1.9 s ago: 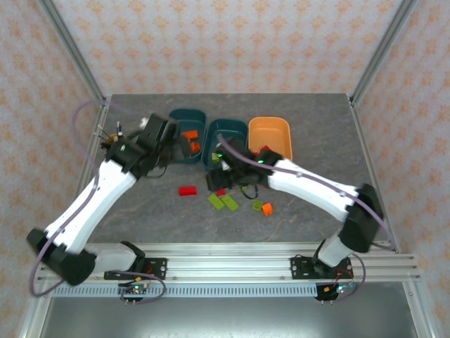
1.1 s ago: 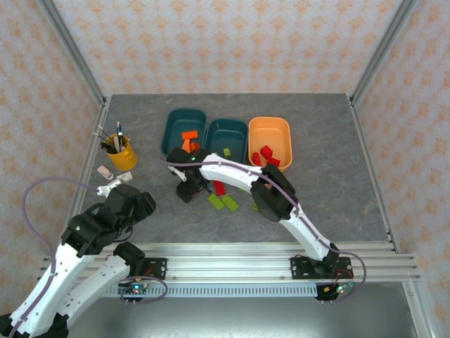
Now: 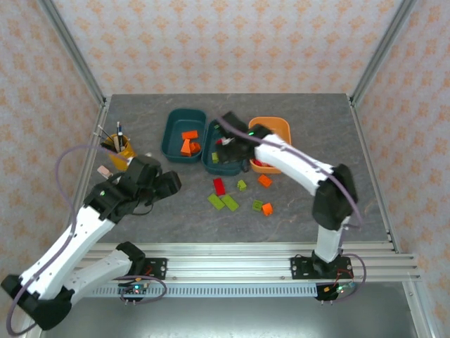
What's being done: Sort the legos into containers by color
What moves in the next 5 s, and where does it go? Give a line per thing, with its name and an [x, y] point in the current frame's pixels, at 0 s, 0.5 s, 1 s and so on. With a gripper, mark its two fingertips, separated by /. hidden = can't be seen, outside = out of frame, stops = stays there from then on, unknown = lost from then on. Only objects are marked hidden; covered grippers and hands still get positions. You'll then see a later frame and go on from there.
red lego brick: [221, 142] hidden [279, 146] [279, 147] hidden [279, 147] [279, 147] [279, 147] hidden hidden hidden
long green lego brick: [216, 201] [216, 201] [216, 201] [216, 201] [216, 201] [216, 201] [216, 201] [209, 206] [205, 205] [208, 190] [231, 156]
robot's left gripper: [158, 188]/[176, 181] [206, 164]/[224, 162] [213, 161]/[231, 159] [204, 173]/[222, 169] [202, 198]/[214, 193] [206, 204]/[219, 198] [208, 204]/[221, 198] [203, 206]/[213, 202] [202, 207]/[209, 205] [200, 182]/[208, 180] [228, 153]/[234, 153]
robot's right gripper: [222, 157]/[227, 156] [275, 145]/[280, 145] [276, 145]/[284, 146] [265, 135]/[278, 135] [256, 177]/[269, 178] [258, 181]/[271, 182] [258, 182]/[271, 183] [257, 182]/[270, 183] [245, 180]/[257, 182] [244, 160]/[256, 163] [257, 143]/[270, 148]

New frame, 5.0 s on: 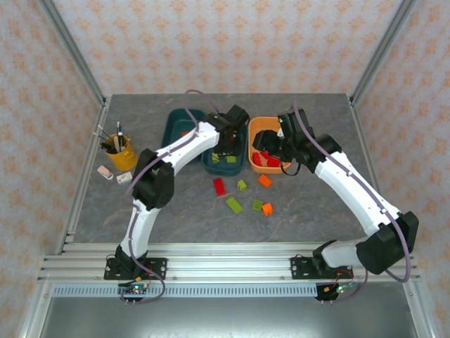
red lego brick: [219, 187] [219, 187] [219, 187] [219, 187] [219, 187] [219, 187] hidden [264, 126] [264, 132] [264, 136] [264, 136]
robot's left gripper: [228, 153]/[235, 153] [224, 160]/[236, 160] [213, 147]/[229, 146] [166, 194]/[185, 187] [152, 207]/[169, 197] [152, 206]/[170, 197] [183, 163]/[202, 154] [210, 152]/[229, 144] [225, 167]/[241, 162] [235, 188]/[250, 184] [237, 188]/[247, 185]
robot's right gripper: [257, 143]/[270, 148] [259, 148]/[273, 154] [264, 154]/[278, 159] [221, 189]/[237, 186] [215, 192]/[226, 189] [215, 188]/[222, 186] [243, 134]/[250, 134] [261, 132]/[267, 133] [257, 132]/[270, 135] [276, 153]/[292, 159] [279, 180]/[294, 187]

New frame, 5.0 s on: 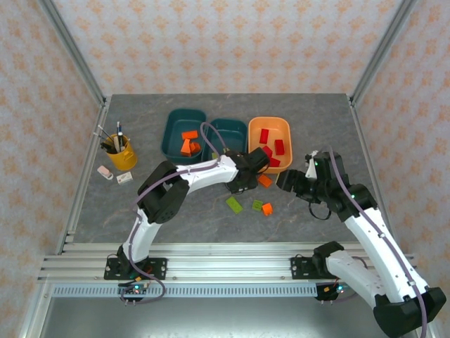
long green lego brick: [234, 205] [234, 205] [234, 205] [234, 205] [234, 205] [234, 205] [234, 205] [233, 191] [232, 169] [231, 146] [233, 140]
robot's left gripper: [237, 188]/[247, 185] [236, 188]/[241, 187] [222, 151]/[227, 149] [222, 141]/[227, 140] [217, 141]/[230, 138] [228, 160]/[245, 159] [177, 191]/[194, 184] [155, 202]/[172, 193] [157, 201]/[174, 193] [169, 175]/[188, 164] [181, 160]/[200, 150]
robot's right gripper: [279, 180]/[294, 187] [279, 181]/[294, 187] [272, 159]/[284, 168] [263, 141]/[273, 153] [266, 141]/[277, 152] [278, 164]/[292, 172] [238, 206]/[254, 202] [227, 207]/[240, 201] [230, 205]/[236, 203] [227, 145]/[233, 145] [232, 137]/[238, 137]

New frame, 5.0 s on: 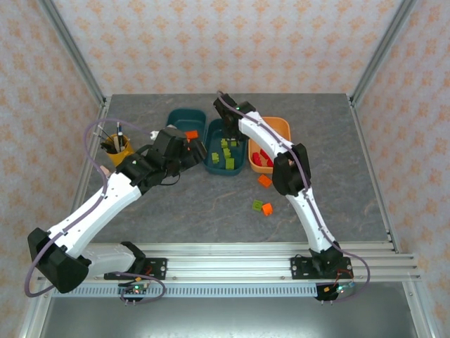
orange lego brick: [264, 181] [264, 181] hidden hidden hidden hidden hidden hidden [181, 144] [175, 146] [174, 147]
robot's left gripper: [181, 160]/[200, 150] [184, 161]/[203, 152] [225, 180]/[246, 177] [254, 188]/[275, 182] [255, 184]/[272, 179] [255, 182]/[266, 179] [254, 184]/[260, 183] [227, 154]/[234, 152] [175, 141]/[182, 140] [169, 141]/[179, 141] [176, 135]/[191, 133]
robot's right gripper: [233, 138]/[238, 137] [227, 130]/[239, 130] [265, 136]/[282, 139] [292, 179]/[310, 186] [299, 183]/[317, 190] [299, 182]/[316, 190] [295, 180]/[312, 187] [270, 172]/[285, 177] [235, 142]/[248, 151] [231, 139]/[244, 148] [241, 175]/[257, 175]

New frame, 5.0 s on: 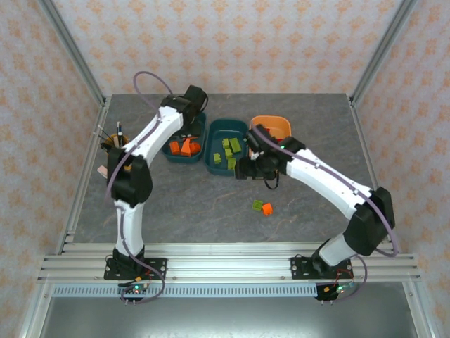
square green lego brick: [257, 205] [257, 205] [257, 205] [256, 204] [244, 183] [223, 148] [216, 144] [214, 148] stops
robot's left gripper: [176, 135]/[191, 134] [189, 181]/[207, 179] [187, 183]/[206, 180] [193, 183]/[211, 180] [187, 174]/[206, 169] [177, 161]/[195, 153] [178, 161]/[196, 153] [180, 162]/[198, 153] [220, 193]/[240, 195] [254, 215]/[272, 222] [259, 215]/[271, 219]
robot's right gripper: [241, 174]/[257, 174] [246, 196]/[263, 194] [247, 202]/[264, 203] [251, 205]/[260, 206] [243, 172]/[250, 174] [218, 142]/[224, 143] [211, 140]/[220, 142] [215, 133]/[226, 136] [269, 171]/[281, 176] [304, 209]/[318, 216] [310, 216]/[324, 224]

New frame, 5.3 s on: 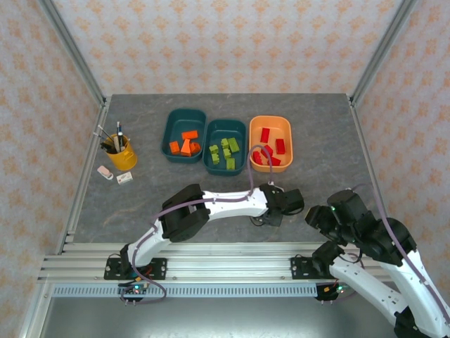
robot's left gripper: [261, 214]/[269, 217] [237, 165]/[245, 165] [192, 132]/[200, 130] [185, 122]/[191, 120] [185, 126]/[192, 123] [179, 126]/[193, 120] [160, 128]/[186, 118] [126, 177]/[155, 173] [125, 179]/[151, 177] [132, 159]/[157, 156] [135, 158]/[159, 156]
robot's right gripper: [310, 216]/[323, 225] [284, 200]/[297, 208] [238, 152]/[249, 160] [220, 122]/[234, 135] [219, 119]/[234, 136] [225, 117]/[243, 132] [263, 118]/[289, 127] [304, 164]/[332, 172] [306, 158]/[332, 165] stops

